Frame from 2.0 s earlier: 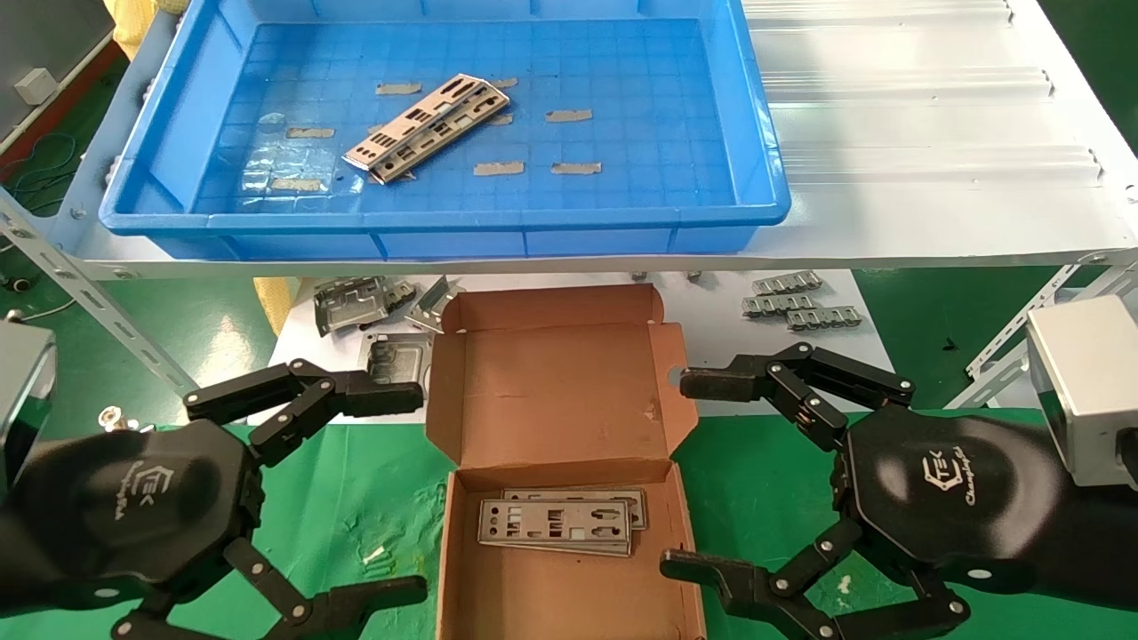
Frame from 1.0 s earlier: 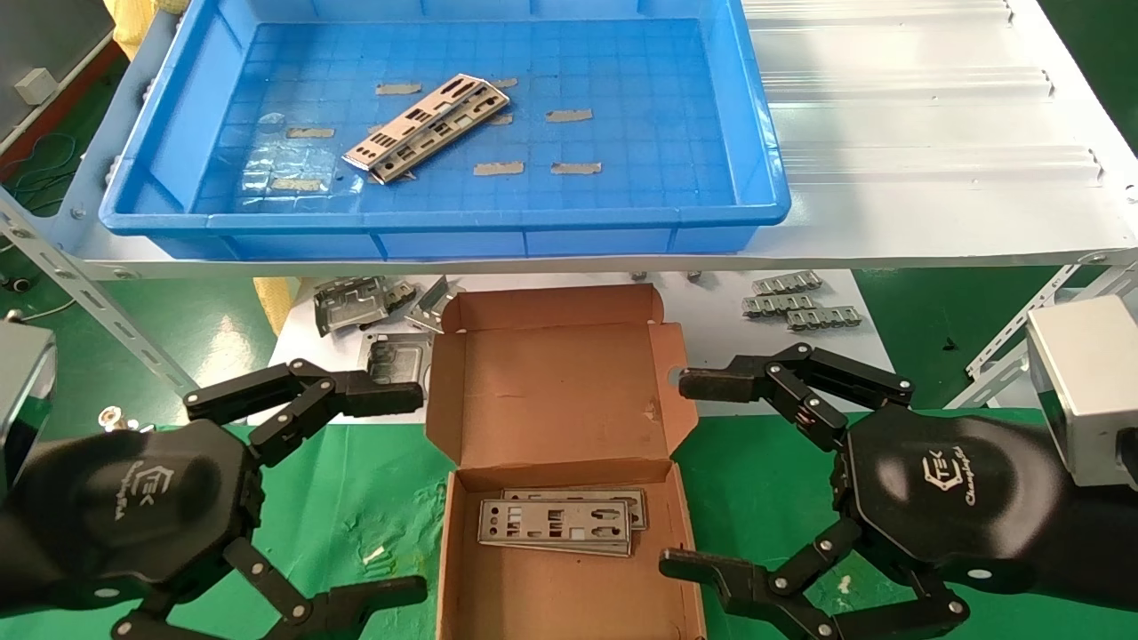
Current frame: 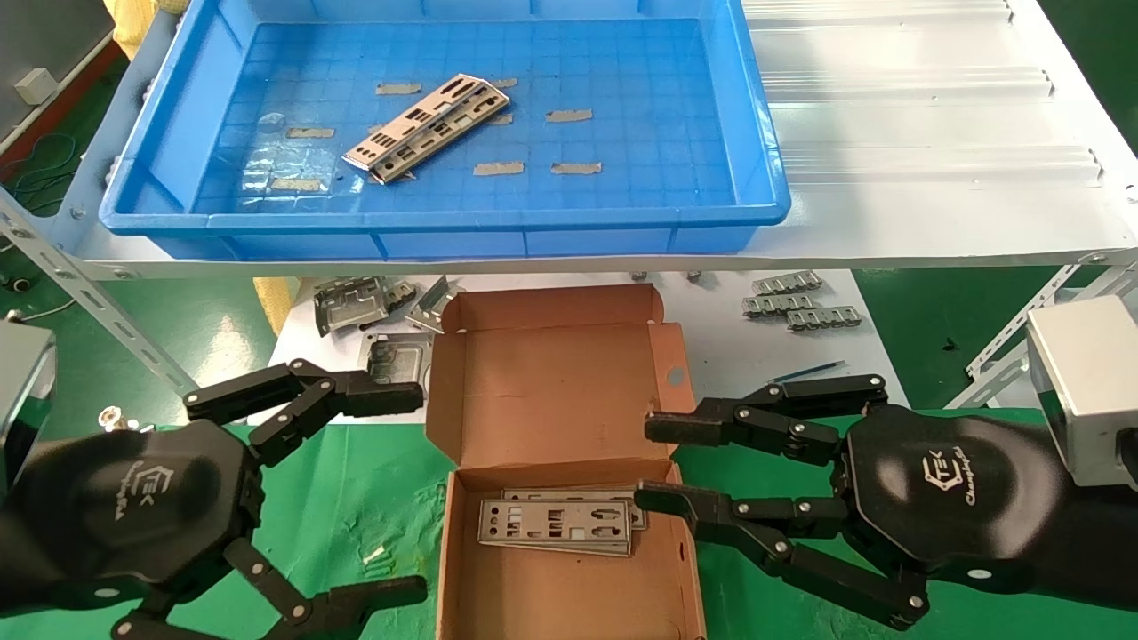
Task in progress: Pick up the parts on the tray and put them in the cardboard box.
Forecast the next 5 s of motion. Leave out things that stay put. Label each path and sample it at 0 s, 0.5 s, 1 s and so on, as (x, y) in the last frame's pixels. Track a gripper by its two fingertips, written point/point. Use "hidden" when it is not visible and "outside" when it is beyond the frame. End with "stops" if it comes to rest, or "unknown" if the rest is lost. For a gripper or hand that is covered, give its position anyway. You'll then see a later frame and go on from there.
metal I/O shield plate: (413, 121) (413, 121) (413, 121) (413, 121) (413, 121) (413, 121) (413, 121) (413, 121) (411, 121) (403, 112) (393, 68)
robot's left gripper: (401, 562)/(401, 406) (401, 477)/(392, 335) (429, 160)/(386, 82) (446, 103)/(397, 65) (441, 123)/(390, 74) (420, 86)/(361, 49) (443, 78)/(383, 50) (451, 74)/(392, 55) (453, 86)/(404, 69) (443, 79)/(415, 70) (433, 16)/(409, 9)
robot's right gripper: (642, 510)/(649, 423) (638, 476)/(640, 452) (638, 468)/(638, 459) (638, 468)/(638, 459) (638, 468)/(638, 459) (638, 468)/(639, 459) (638, 483)/(641, 446) (646, 524)/(654, 414) (663, 559)/(671, 392) (669, 570)/(678, 385) (670, 570)/(678, 385)

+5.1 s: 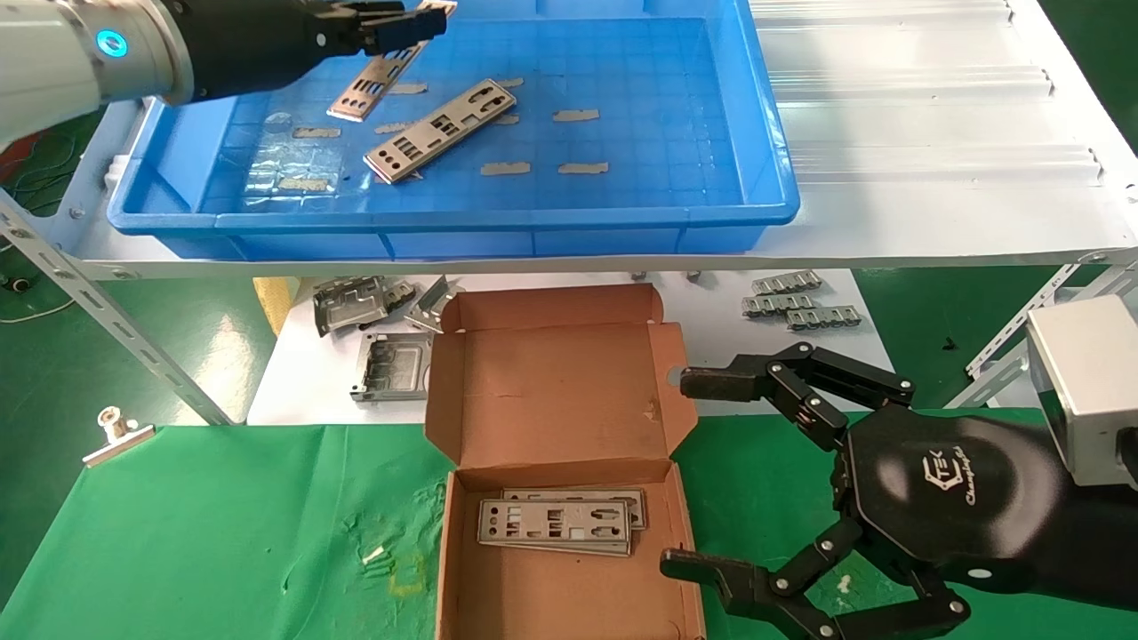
metal I/O shield plate: (391, 59) (473, 114) (504, 316) (530, 482) (542, 503) (553, 524) stops
robot's left gripper: (439, 2)/outside (522, 51)/(505, 26) (546, 280)/(542, 239) (589, 489)/(589, 451) (608, 557)/(608, 523) (602, 539)/(603, 505) (616, 554)/(612, 496) (616, 563)/(607, 475) (598, 543)/(586, 448) (555, 505)/(539, 408) (495, 490)/(481, 382)

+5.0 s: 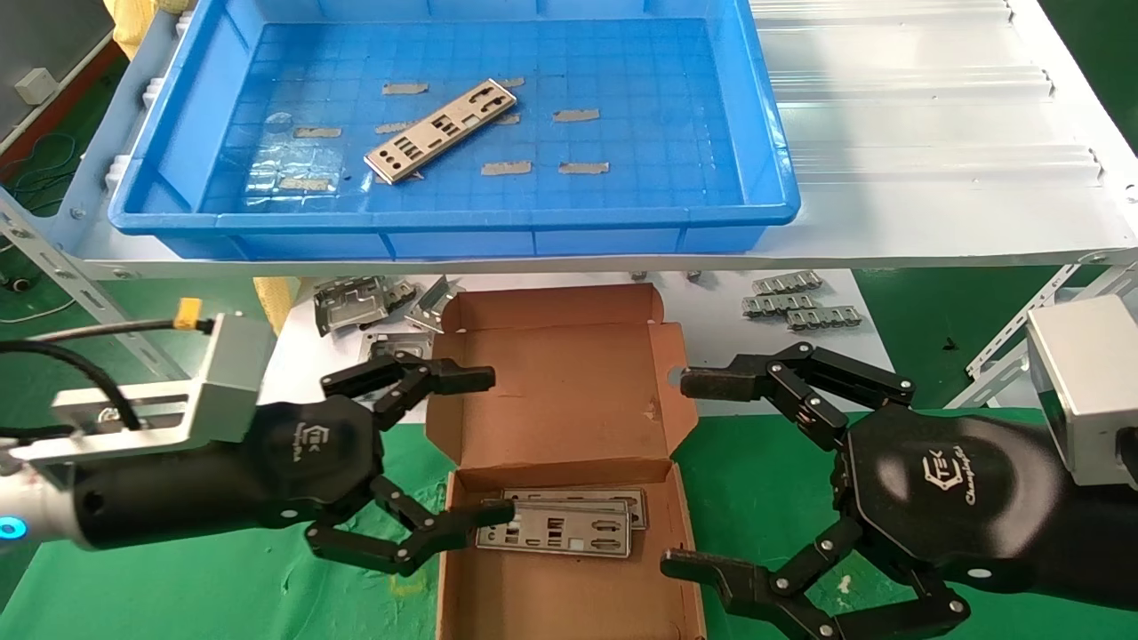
robot's left gripper: (495, 490)/(481, 382) (430, 522)/(423, 387) (396, 573)/(398, 411) (400, 564)/(400, 407) stops

